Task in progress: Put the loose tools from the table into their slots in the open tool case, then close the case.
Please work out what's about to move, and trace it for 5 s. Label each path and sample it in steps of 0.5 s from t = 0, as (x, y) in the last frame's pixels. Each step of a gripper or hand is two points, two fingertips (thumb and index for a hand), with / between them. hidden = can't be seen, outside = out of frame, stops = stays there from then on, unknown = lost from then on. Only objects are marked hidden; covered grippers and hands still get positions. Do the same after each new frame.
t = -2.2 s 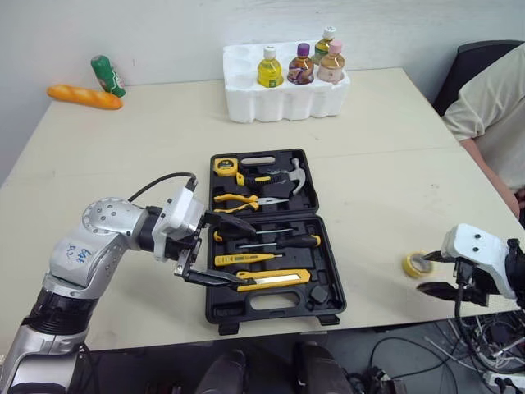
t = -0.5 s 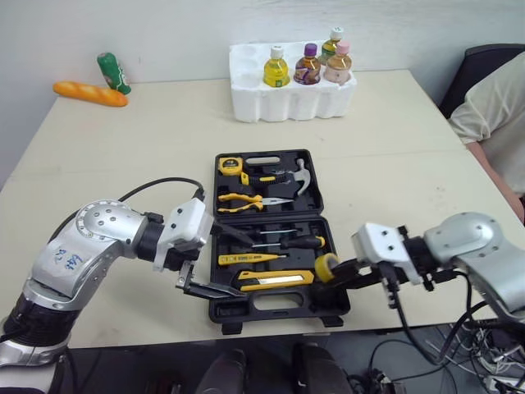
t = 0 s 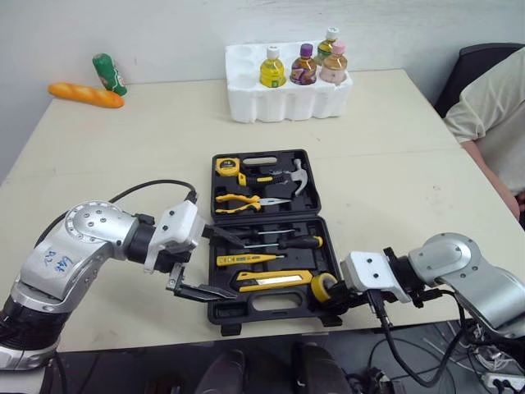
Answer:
yellow tape roll: (324, 287) (326, 301) (326, 301) (326, 301) (326, 301) (326, 301) (326, 298) (326, 295) (325, 293) stops
left gripper: (245, 245)/(238, 296) (249, 243)/(242, 294) (247, 245)/(238, 295) (249, 247)/(238, 297) (247, 242)/(238, 292) (212, 231)/(217, 270) (215, 227)/(217, 254) (218, 222)/(218, 238) (220, 217)/(218, 224) (220, 207)/(218, 214) (221, 198)/(217, 205)
right gripper: (327, 290)/(322, 306) (325, 300)/(340, 339) (317, 298)/(316, 306) (314, 300)/(313, 306) (317, 300)/(317, 306) (342, 268)/(342, 273) (336, 248)/(336, 253) (330, 228)/(330, 233) (323, 210)/(324, 215) (317, 201)/(317, 205) (310, 191)/(310, 196)
human hand: outside outside outside (523, 202)/(518, 211) (523, 214)/(520, 223) (523, 209)/(519, 218) outside outside outside outside (523, 197)/(518, 207)

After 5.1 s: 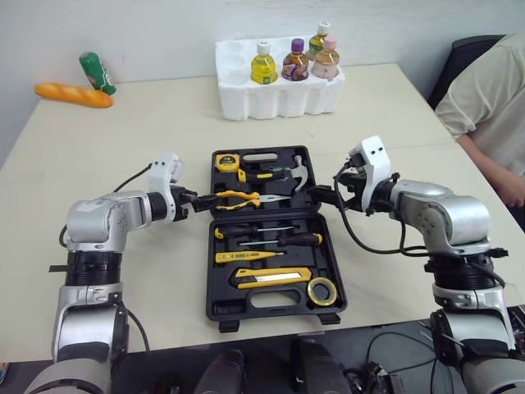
yellow tape roll: (322, 291) (323, 291) (325, 291) (327, 292) (330, 289) (327, 280) (320, 270) hidden hidden hidden hidden
black plastic tool case: (272, 237) (272, 237) (273, 237) (274, 238) (276, 236) (276, 221) (276, 199) (276, 232) (276, 245) stops
left gripper: (221, 196)/(217, 203) (222, 199)/(219, 205) (223, 201)/(221, 207) (224, 202)/(222, 208) (225, 202)/(223, 208) (224, 192)/(223, 198) (221, 176)/(224, 182) (171, 225)/(185, 245) (161, 228)/(177, 248) (200, 199)/(207, 208) (223, 188)/(225, 193)
right gripper: (308, 190)/(308, 194) (309, 191)/(310, 195) (310, 192)/(311, 197) (311, 193)/(312, 198) (310, 191)/(312, 198) (317, 184)/(317, 191) (330, 173)/(326, 180) (372, 235)/(363, 265) (377, 280)/(370, 307) (350, 309)/(350, 319) (336, 310)/(337, 317)
human hand: (523, 197)/(518, 207) (523, 199)/(518, 209) (523, 202)/(518, 212) (523, 203)/(518, 213) (523, 203)/(517, 213) (521, 199)/(513, 209) (518, 192)/(509, 202) (522, 204)/(516, 213) (523, 208)/(519, 217) (523, 205)/(519, 214) (523, 202)/(519, 211)

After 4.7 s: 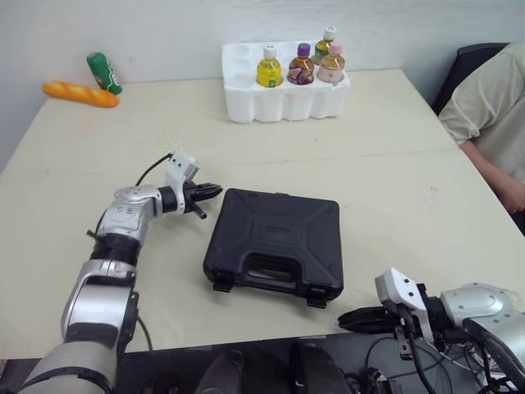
black plastic tool case: (275, 245) (275, 245) (280, 247) (286, 243) (287, 239) (286, 238) (285, 239) (283, 240) (278, 239) (279, 239) (286, 240)
left gripper: (221, 186)/(223, 190) (225, 189)/(226, 194) (223, 208)/(224, 213) (220, 243)/(220, 247) (246, 211)/(246, 217) (303, 191)/(303, 197) (330, 200)/(329, 205) (330, 204)/(328, 208) (330, 202)/(328, 206) (327, 214)/(325, 218) (313, 272)/(309, 276)
right gripper: (338, 318)/(339, 324) (335, 305)/(336, 311) (330, 287)/(331, 295) (329, 264)/(329, 271) (345, 246)/(345, 252) (354, 223)/(354, 227) (349, 211)/(350, 214) (342, 209)/(343, 212) (336, 209)/(337, 212) (337, 221)/(337, 225) (342, 282)/(343, 286)
human hand: (523, 204)/(519, 213) (523, 201)/(518, 210) (523, 200)/(517, 209) (523, 200)/(515, 210) (523, 202)/(518, 212) (523, 200)/(519, 210) (522, 200)/(515, 210) (517, 202)/(509, 212) (509, 201)/(500, 210) (509, 201)/(501, 211) (522, 207)/(514, 217)

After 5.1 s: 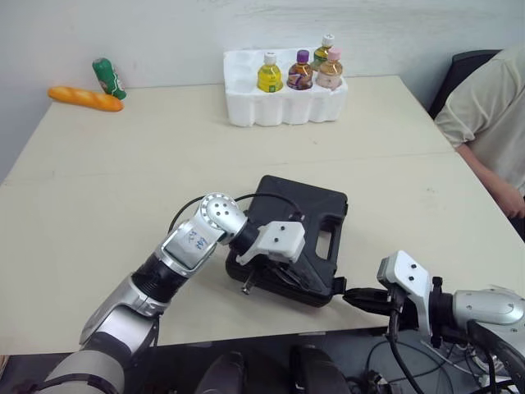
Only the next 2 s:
left gripper: (310, 284)/(306, 288) (317, 273)/(313, 277) (324, 274)/(321, 278) (323, 270)/(320, 275) (325, 246)/(322, 252)
right gripper: (343, 294)/(344, 298) (340, 290)/(341, 295) (339, 286)/(340, 291) (336, 282)/(337, 286) (352, 272)/(353, 276)

